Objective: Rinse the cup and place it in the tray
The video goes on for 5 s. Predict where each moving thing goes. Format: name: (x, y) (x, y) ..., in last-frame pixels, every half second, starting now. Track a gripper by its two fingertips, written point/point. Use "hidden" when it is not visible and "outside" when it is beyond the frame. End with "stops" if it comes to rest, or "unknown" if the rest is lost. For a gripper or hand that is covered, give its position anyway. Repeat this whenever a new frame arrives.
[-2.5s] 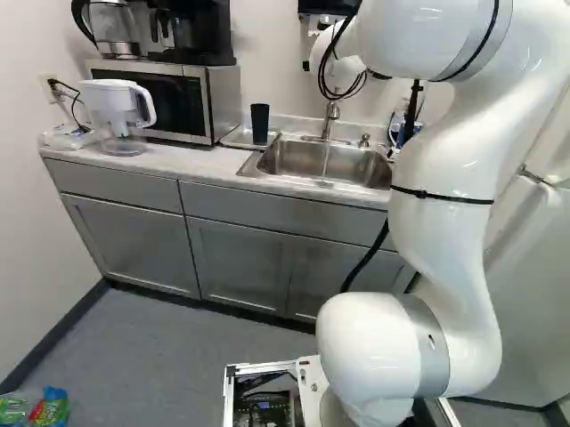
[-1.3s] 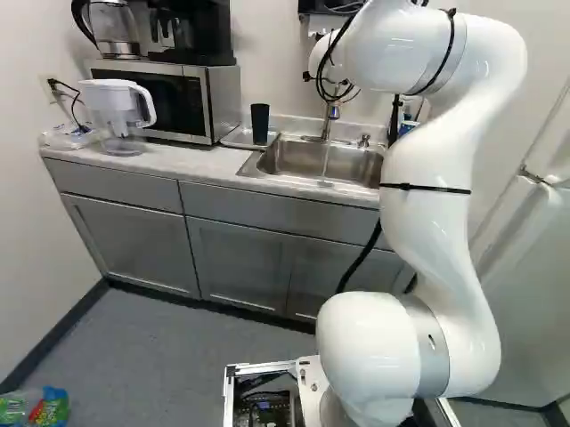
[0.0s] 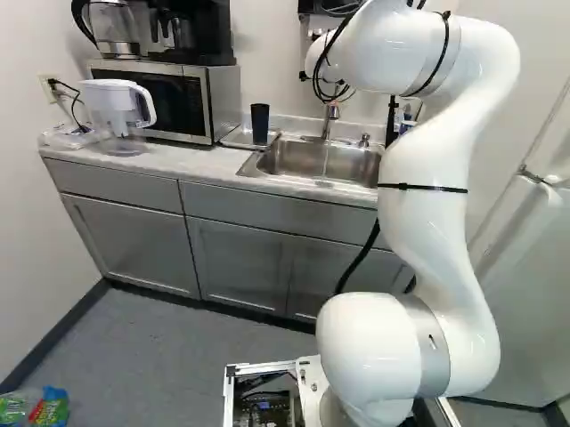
black gripper with red tips: (304, 80)/(339, 85) (304, 82)/(339, 86) (304, 85)/(339, 89) (302, 88)/(338, 92) (300, 89)/(337, 93) (292, 87)/(330, 92) (284, 87)/(323, 93) (278, 93)/(317, 99) (277, 102)/(318, 108) (284, 113)/(326, 117) (292, 123)/(333, 124)

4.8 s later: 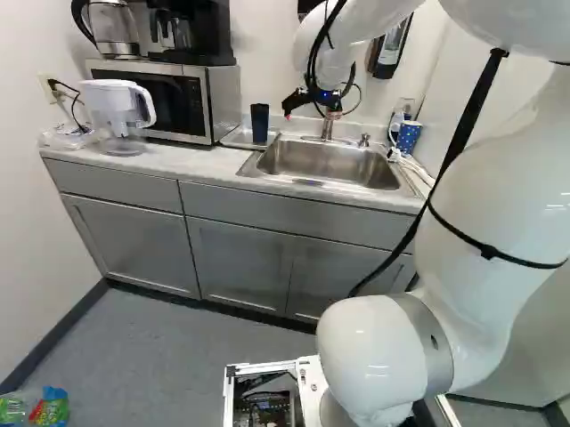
black gripper with red tips: (289, 120)/(330, 122) (296, 127)/(337, 128) (302, 133)/(343, 133) stops

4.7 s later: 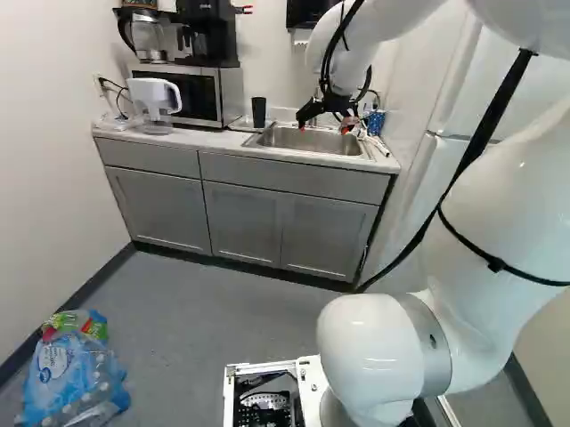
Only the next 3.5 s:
black gripper with red tips: (302, 133)/(343, 134) (301, 136)/(342, 138) (298, 141)/(340, 143) (295, 152)/(336, 154) (292, 165)/(334, 169) (291, 179)/(333, 184) (290, 192)/(333, 197) (291, 200)/(334, 206)

